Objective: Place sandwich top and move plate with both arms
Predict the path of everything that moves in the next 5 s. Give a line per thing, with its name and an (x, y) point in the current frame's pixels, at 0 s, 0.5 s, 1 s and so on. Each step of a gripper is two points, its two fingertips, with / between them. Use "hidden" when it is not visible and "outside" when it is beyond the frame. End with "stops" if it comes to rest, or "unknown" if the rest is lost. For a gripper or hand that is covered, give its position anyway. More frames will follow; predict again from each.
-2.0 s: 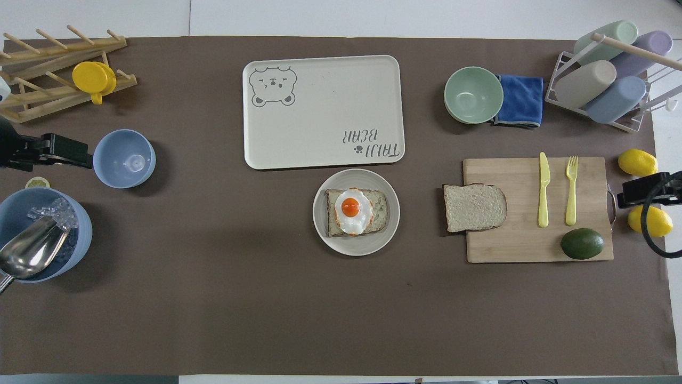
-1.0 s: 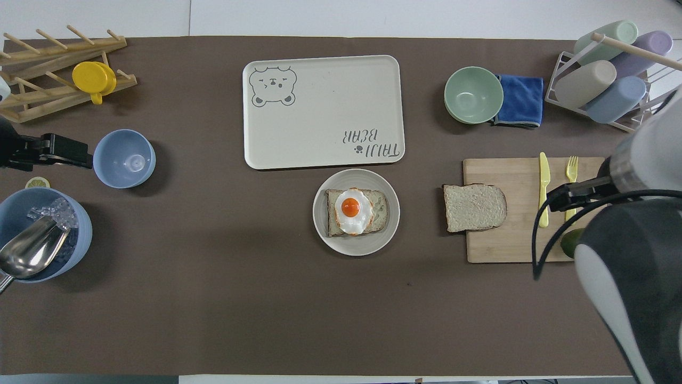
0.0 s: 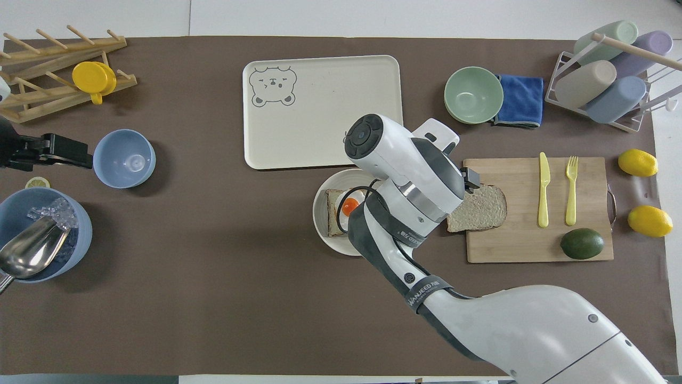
plain bread slice: (474, 207) (474, 207) (474, 207) (474, 207) (477, 206) (478, 206) (459, 206) (392, 208) (359, 210) (354, 208) (353, 209)
robot's left gripper: (86, 161)/(30, 164) (86, 161)/(30, 164) (83, 161)/(27, 164) (83, 161)/(27, 164) (82, 161)/(26, 164) (83, 161)/(26, 165) (81, 164)/(24, 168) (81, 169)/(25, 173) (81, 169)/(25, 173) (82, 174)/(26, 179) (82, 175)/(27, 180)
robot's right gripper: (469, 188)/(429, 192) (463, 198)/(425, 200) (469, 211)/(431, 213) (480, 212)/(443, 216) (482, 215)/(449, 218) (475, 219)/(465, 220) (464, 219)/(460, 220) (406, 221)/(401, 222) (367, 223)/(363, 223) (357, 219)/(353, 220) (357, 222)/(337, 221)

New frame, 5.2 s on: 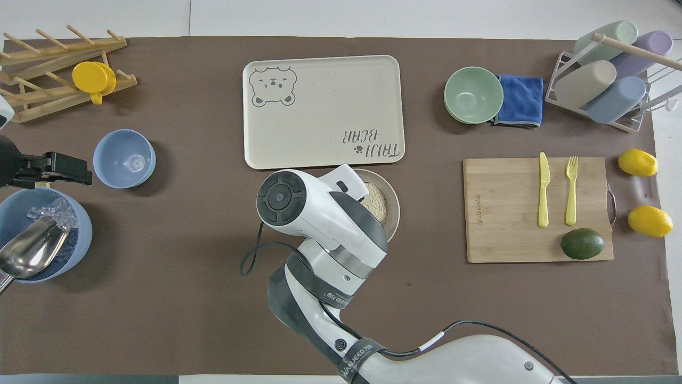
plain bread slice: (353, 209) (353, 209) (353, 209) (353, 209) (353, 209) (353, 209) (353, 209) (353, 209) (353, 209) (353, 210) (362, 228)
robot's left gripper: (86, 177)/(32, 182) (106, 178)/(55, 182) (176, 176)/(130, 182) (263, 185)/(224, 192) (302, 200)/(266, 207) (313, 206)/(279, 212) (320, 214)/(289, 215) (321, 217)/(295, 218) (322, 219)/(305, 220) (320, 219)/(310, 220) (320, 221)/(318, 221)
robot's right gripper: (358, 220)/(325, 217) (373, 195)/(331, 181) (494, 170)/(444, 165) (582, 195)/(525, 192) (584, 193)/(528, 188) (611, 185)/(554, 182) (658, 178)/(600, 174) (671, 176)/(613, 172) stops

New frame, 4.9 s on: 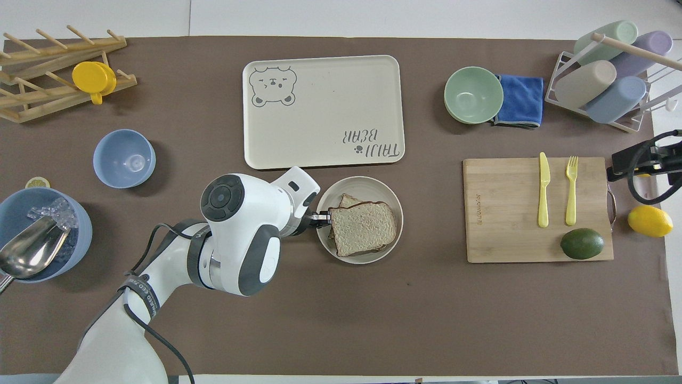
plain bread slice: (362, 228) (362, 229) (360, 231) (349, 187) (322, 133) (312, 114) (315, 111) (319, 115) stops
round white plate: (359, 220) (359, 220) (357, 222) (346, 180) (321, 128) (310, 109) stops
bread slice with fried egg: (360, 223) (360, 224) (358, 226) (348, 184) (323, 131) (313, 113) (316, 109) (320, 114) stops
robot's left gripper: (320, 221)/(318, 221) (320, 222)/(318, 222) (317, 224)/(316, 224) (304, 184)/(302, 185) (275, 135)/(274, 135) (270, 118)/(269, 119) (275, 118)/(274, 119) (283, 119)/(271, 124) (261, 100)/(229, 116) (191, 88)/(153, 106) (151, 112)/(103, 123)

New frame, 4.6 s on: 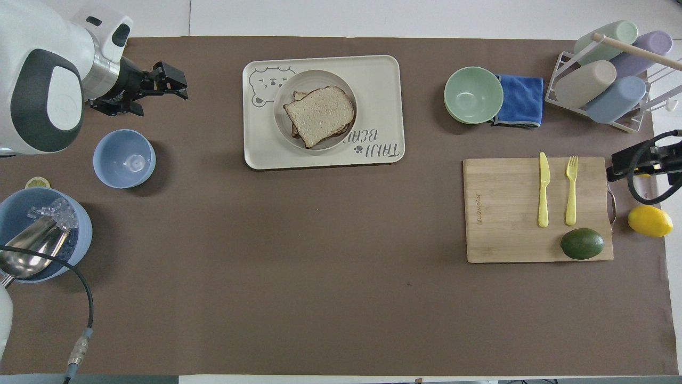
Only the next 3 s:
robot's left gripper: (181, 93)/(140, 109) (133, 118)/(83, 128) (84, 173)/(24, 178) (103, 180)/(45, 183) stops
robot's right gripper: (669, 178)/(611, 175) (669, 178)/(611, 175) (669, 178)/(611, 175) (672, 180)/(613, 177) (672, 171)/(609, 172) (644, 168)/(582, 174) (654, 164)/(591, 168)

